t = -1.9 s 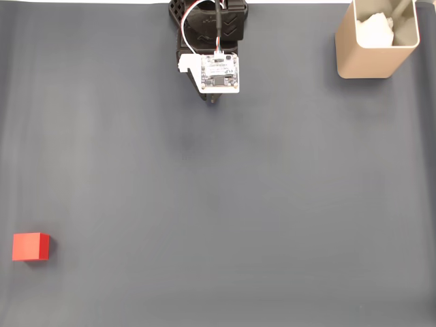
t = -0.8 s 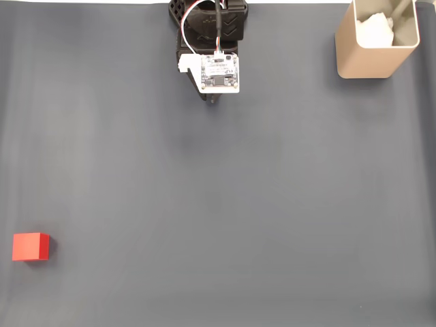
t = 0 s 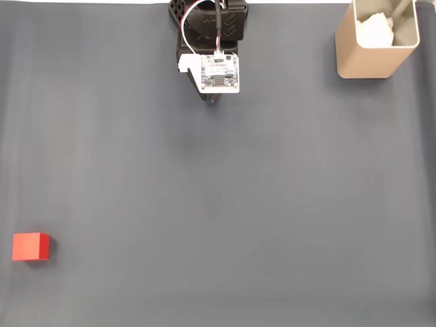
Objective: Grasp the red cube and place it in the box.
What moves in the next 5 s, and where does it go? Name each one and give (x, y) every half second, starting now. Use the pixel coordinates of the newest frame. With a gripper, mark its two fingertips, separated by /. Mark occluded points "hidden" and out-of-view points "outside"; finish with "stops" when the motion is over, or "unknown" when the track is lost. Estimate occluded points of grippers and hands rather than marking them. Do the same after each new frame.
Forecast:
black robot gripper: (205, 100)/(213, 103) (206, 100)/(211, 103) (208, 121)/(215, 123) (213, 130)/(221, 131) (184, 147)/(192, 150) (136, 164)/(143, 168) (65, 172)/(71, 179) (25, 184)/(31, 193) (14, 201)/(22, 213) (11, 211)/(31, 230) (10, 213)/(48, 242)

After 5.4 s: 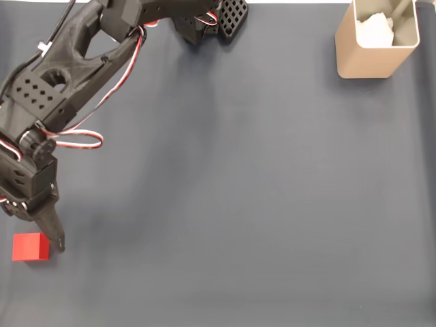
red cube: (31, 247) (31, 247) (31, 247) (30, 247) (23, 245) (18, 244) (17, 243) (17, 241) stops
black robot gripper: (10, 215)/(62, 251) (8, 227)/(60, 264) (9, 231)/(57, 268) (10, 230)/(52, 265) (9, 228)/(41, 260) (9, 228)/(35, 258) (8, 227)/(39, 259) (8, 226)/(46, 261) (7, 225)/(52, 263) (9, 227)/(51, 267) (10, 230)/(36, 254)

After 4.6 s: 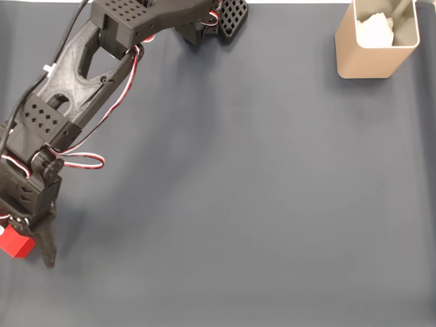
red cube: (16, 241) (14, 240) (33, 229) (65, 217) (114, 201) (170, 183) (240, 152) (301, 114) (344, 78) (374, 46) (386, 25)
black robot gripper: (10, 228)/(50, 268) (10, 230)/(33, 250) (26, 221)/(51, 239) (54, 211)/(83, 226) (100, 200)/(134, 211) (153, 185)/(191, 191) (221, 158)/(260, 152) (284, 126)/(319, 103) (333, 92)/(358, 60) (368, 60)/(382, 29) (382, 40)/(390, 9)

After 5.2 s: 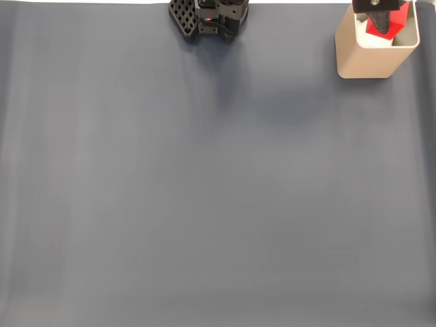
red cube: (388, 19) (388, 16) (403, 10) (400, 6) (388, 13) (373, 22) (363, 32) (372, 40) (372, 40) (372, 40) hidden
black robot gripper: (384, 33)/(390, 3) (386, 31)/(390, 1) (401, 24)/(403, 0) (398, 19)/(401, 0) (398, 19)/(400, 0) (397, 19)/(399, 0) (397, 19)/(399, 0) (398, 20)/(399, 0) (399, 20)/(400, 0) (397, 37)/(401, 26) (348, 97)/(355, 89)

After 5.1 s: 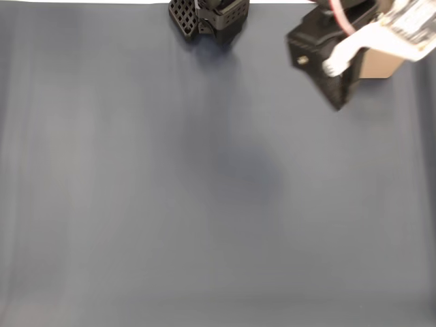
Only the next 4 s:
black robot gripper: (337, 110)/(344, 103) (250, 133)/(258, 131) (198, 124)/(207, 126) (190, 114)/(199, 116) (196, 108)/(203, 110) (202, 103)/(208, 105) (204, 102)/(210, 104) (206, 101)/(212, 103) (208, 100)/(214, 103)

